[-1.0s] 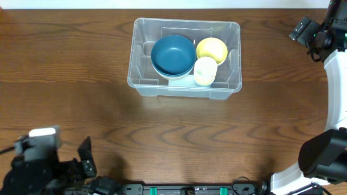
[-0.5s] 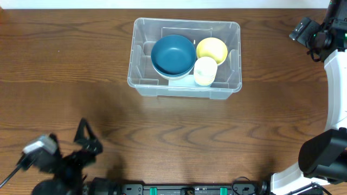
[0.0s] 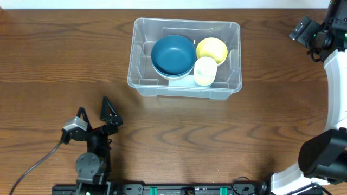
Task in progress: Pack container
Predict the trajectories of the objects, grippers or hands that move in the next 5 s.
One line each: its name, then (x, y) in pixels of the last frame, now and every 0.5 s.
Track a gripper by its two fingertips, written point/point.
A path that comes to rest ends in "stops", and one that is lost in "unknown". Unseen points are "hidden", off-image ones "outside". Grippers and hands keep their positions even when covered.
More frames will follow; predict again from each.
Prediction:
robot's left gripper: (83, 109)/(105, 99) (83, 117)/(106, 106) stops
robot's right gripper: (299, 30)/(325, 46) (299, 30)/(325, 46) (299, 30)/(325, 46) (299, 30)/(325, 46) (296, 23)/(324, 39) (285, 59)/(317, 71) (262, 93)/(297, 91) (254, 104)/(285, 101) (250, 110)/(280, 106) stops

